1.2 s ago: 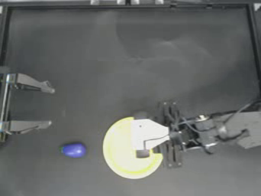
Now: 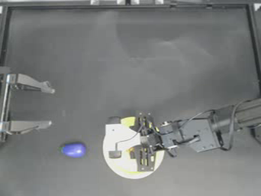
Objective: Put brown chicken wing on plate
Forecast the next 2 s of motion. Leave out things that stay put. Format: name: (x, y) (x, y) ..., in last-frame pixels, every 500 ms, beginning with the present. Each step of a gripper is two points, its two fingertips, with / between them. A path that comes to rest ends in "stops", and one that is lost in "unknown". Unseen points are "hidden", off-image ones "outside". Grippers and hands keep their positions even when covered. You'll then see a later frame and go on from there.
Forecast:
right gripper: (127, 135)/(128, 146) (127, 133)/(128, 149) (127, 129)/(128, 155) (130, 127)/(132, 153) (142, 119)/(145, 145)

